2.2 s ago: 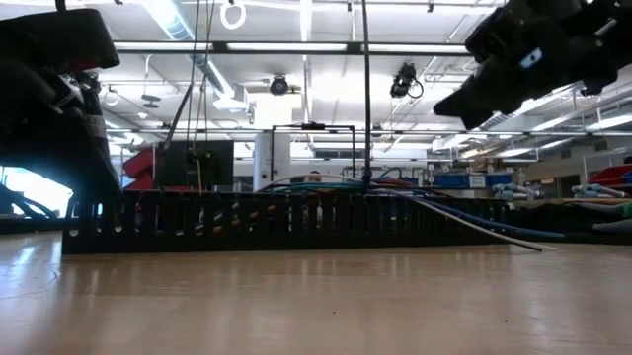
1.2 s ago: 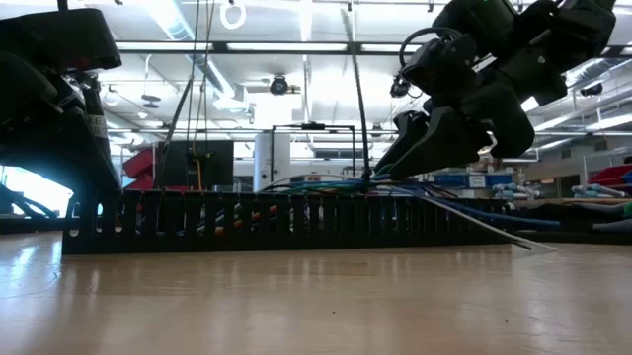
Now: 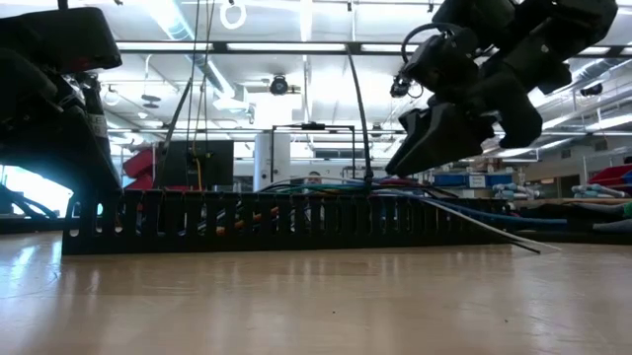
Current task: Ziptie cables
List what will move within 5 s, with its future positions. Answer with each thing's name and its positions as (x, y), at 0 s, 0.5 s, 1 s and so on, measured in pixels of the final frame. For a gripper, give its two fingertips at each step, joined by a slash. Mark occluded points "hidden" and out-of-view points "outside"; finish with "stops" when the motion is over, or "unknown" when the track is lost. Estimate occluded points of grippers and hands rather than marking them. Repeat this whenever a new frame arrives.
black zip tie: (363, 124) (363, 124) (363, 124) (363, 124) (363, 124) (363, 124) (363, 124) (357, 119) (351, 114) stops
black zip tie: (167, 144) (167, 144) (167, 144) (167, 144) (167, 144) (167, 144) (167, 144) (162, 144) (157, 144) (153, 145) (152, 149)
robot's right gripper: (395, 170)/(386, 170) (420, 163)/(410, 161) (439, 141)/(428, 143) (407, 168)/(398, 164) (401, 162)/(392, 160) (401, 173)/(392, 170) (396, 181)/(389, 178) (393, 165)/(392, 165) (412, 157)/(412, 157) (384, 185)/(384, 185) (386, 186)/(386, 186)

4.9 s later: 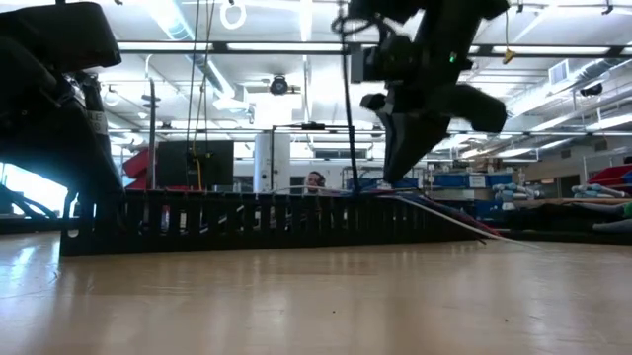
black zip tie: (349, 113) (342, 114) (354, 189) (351, 187) (351, 187) (351, 187) (352, 187) (354, 188) (352, 192) stops
robot's right gripper: (386, 180)/(386, 180) (383, 191)/(383, 191) (390, 221)/(389, 221) (389, 206)/(378, 201) (413, 164)/(400, 161) (454, 133)/(441, 130) (423, 168)/(414, 163) (440, 240)/(440, 239) (448, 227)/(448, 227) (437, 190)/(437, 190) (432, 206)/(432, 206)

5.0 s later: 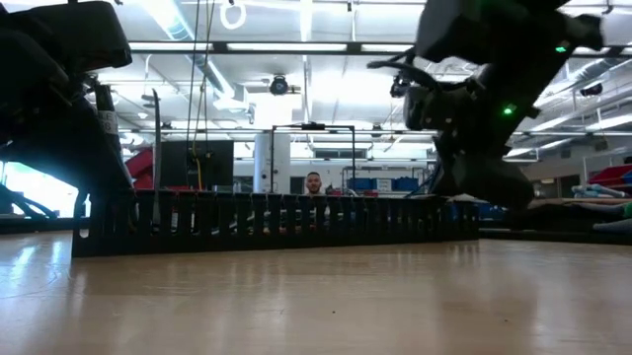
black zip tie: (351, 195) (364, 187) (365, 187) stops
robot's left gripper: (133, 202)/(133, 202) (131, 203)/(131, 203) (124, 209)/(123, 209) stops
robot's right gripper: (432, 206)/(432, 206) (438, 205)/(438, 205) (473, 198)/(473, 198) (476, 122)/(476, 122) (520, 126)/(520, 126) (471, 171)/(471, 171) (437, 156)/(437, 156) (452, 204)/(452, 204) (474, 239)/(474, 239) (455, 179)/(455, 179) (486, 136)/(482, 138)

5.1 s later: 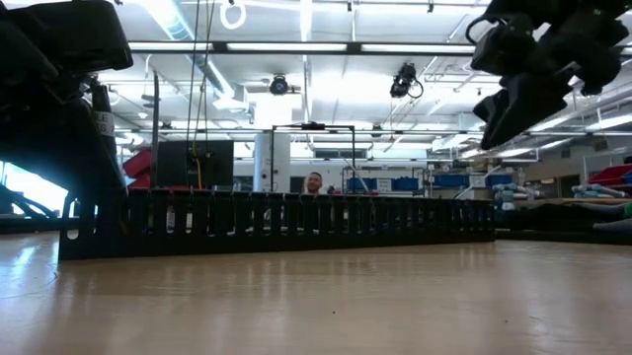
robot's right gripper: (490, 141)/(482, 145) (454, 157)/(440, 162) (450, 200)/(450, 200) (455, 188)/(455, 188) (473, 167)/(461, 164) (494, 174)/(471, 172) (500, 179)/(483, 178) (500, 179)/(487, 179) (503, 185)/(490, 184) (498, 186)/(486, 185) (490, 184)/(480, 182)

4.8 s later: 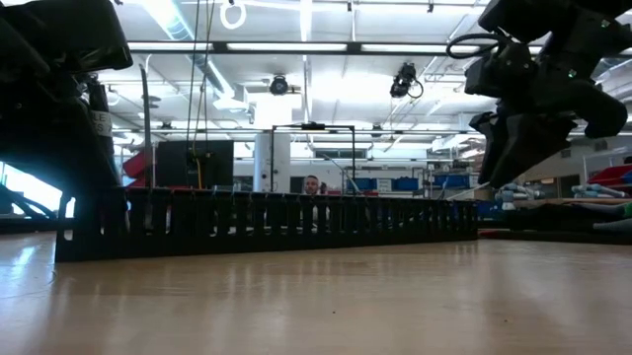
black zip tie: (352, 181) (352, 181) (349, 182) (351, 183) (352, 182) (352, 182) (351, 182) (355, 182) (370, 181) stops
black zip tie: (149, 145) (149, 145) (146, 144) (151, 144) (147, 146) (147, 146) (148, 146) (155, 151) (171, 170) (165, 172) (161, 172)
robot's left gripper: (121, 213)/(120, 213) (121, 213)/(120, 213) (121, 213)/(121, 213) (123, 213)/(123, 213) (122, 214)/(122, 214) (121, 214)/(121, 214) (121, 214)/(121, 214) (133, 206)/(123, 209) (170, 171)/(167, 173) (176, 165)/(173, 167) (179, 103)/(170, 104)
robot's right gripper: (491, 184)/(480, 182) (488, 183)/(482, 182) (462, 170)/(462, 170) (466, 189)/(466, 189) (459, 226)/(459, 226) (466, 207)/(458, 204) (434, 163)/(424, 164) (433, 162)/(424, 163) (433, 163)/(424, 163) (433, 163)/(424, 163) (428, 160)/(419, 161)

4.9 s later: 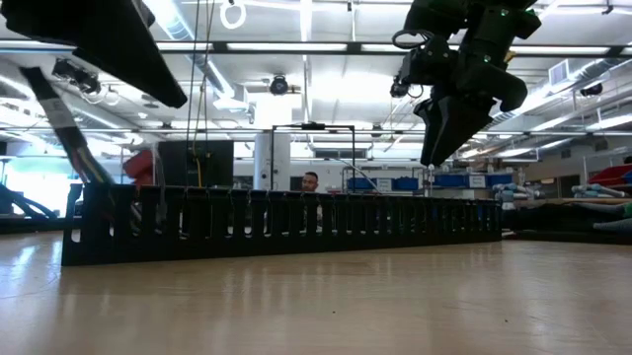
black slotted cable duct: (283, 223) (283, 223) (283, 223) (283, 223) (289, 222) (286, 223) (284, 223) (284, 223) (288, 223) (293, 222) (297, 222)
bundle of multicoloured cables: (274, 218) (274, 218) (274, 218) (274, 218) (276, 219) (270, 220) (261, 223) (259, 224) (261, 224) (265, 224) (268, 224)
black zip tie: (161, 172) (161, 172) (161, 169) (161, 168) (162, 169) (160, 165) (150, 157) stops
robot's left gripper: (185, 102)/(180, 101) (129, 121)/(112, 132) (65, 10)/outside (70, 81)/(48, 47) (171, 113)/(171, 110) (138, 151)/(138, 151) (73, 160)/(73, 160) (96, 153)/(96, 153) (65, 160)/(65, 160) (82, 174)/(76, 174) (108, 201)/(106, 207)
robot's right gripper: (431, 162)/(422, 163) (367, 110)/(358, 118) (264, 168)/(259, 173) (249, 161)/(243, 167) (251, 164)/(246, 170) (261, 174)/(255, 179) (254, 165)/(248, 171) (203, 111)/(206, 122) (161, 159)/(169, 169) (128, 153)/(141, 163) (132, 165)/(143, 172)

